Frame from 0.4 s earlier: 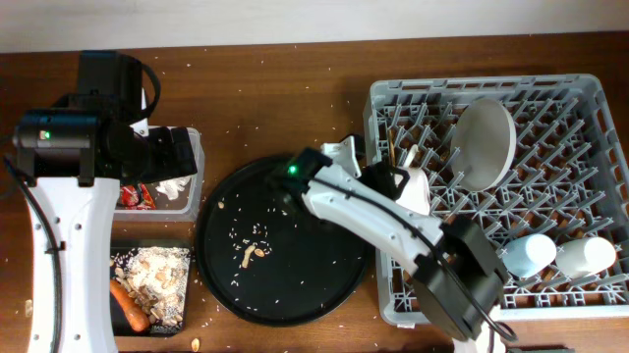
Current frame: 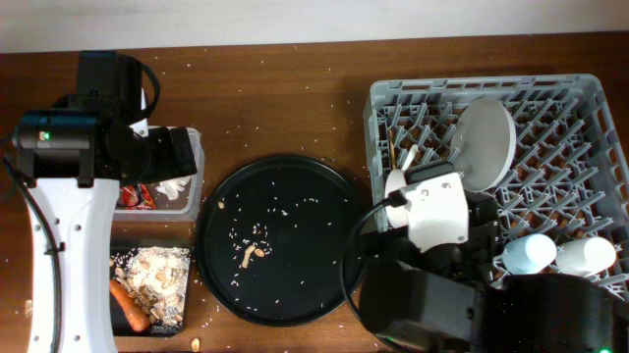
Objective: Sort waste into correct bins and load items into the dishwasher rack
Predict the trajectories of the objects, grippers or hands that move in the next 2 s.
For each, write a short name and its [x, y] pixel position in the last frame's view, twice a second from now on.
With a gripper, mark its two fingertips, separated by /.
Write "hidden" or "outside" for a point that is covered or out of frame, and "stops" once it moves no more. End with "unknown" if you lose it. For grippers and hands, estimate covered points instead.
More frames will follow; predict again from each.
robot's left gripper: [120, 175]/[183, 161] [119, 174]/[182, 160] [118, 174]/[182, 160] [137, 196]/[198, 194] [161, 225]/[213, 222]
robot's right gripper: [375, 214]/[450, 192] [469, 214]/[539, 187] [421, 226]/[471, 205] stops

